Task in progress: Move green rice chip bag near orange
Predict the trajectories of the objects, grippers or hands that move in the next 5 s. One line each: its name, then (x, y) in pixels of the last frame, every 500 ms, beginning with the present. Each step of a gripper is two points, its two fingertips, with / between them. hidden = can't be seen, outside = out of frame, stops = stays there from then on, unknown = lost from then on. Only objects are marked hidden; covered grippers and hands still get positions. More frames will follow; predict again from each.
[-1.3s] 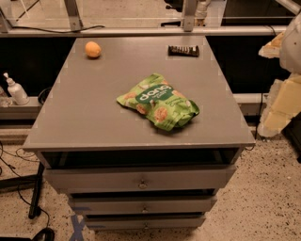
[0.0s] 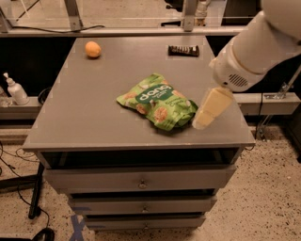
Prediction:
green rice chip bag: (159, 102) (159, 102) (156, 97) (152, 90) (145, 79) (147, 72) (149, 70) (152, 62) (154, 54) (145, 50) (136, 46)
robot gripper: (198, 126)/(211, 65) (184, 129)/(201, 78) (175, 122)/(188, 86) (168, 110)/(175, 91) (158, 89)/(162, 83) (156, 80)/(159, 74) (156, 77)/(159, 72) (156, 69)/(159, 64) (157, 61)/(159, 56) (147, 56)/(150, 52) (138, 52)/(140, 47)

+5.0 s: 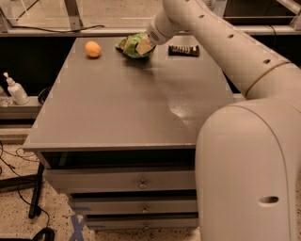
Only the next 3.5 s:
green rice chip bag: (136, 46) (128, 47) (120, 48) (120, 48) stops
robot gripper: (138, 52)/(140, 47) (130, 53)/(132, 48) (121, 54)/(124, 48) (120, 55)/(123, 50) (119, 56)/(122, 51) (116, 60)/(122, 47) (116, 65)/(129, 39) (127, 66)/(144, 33)

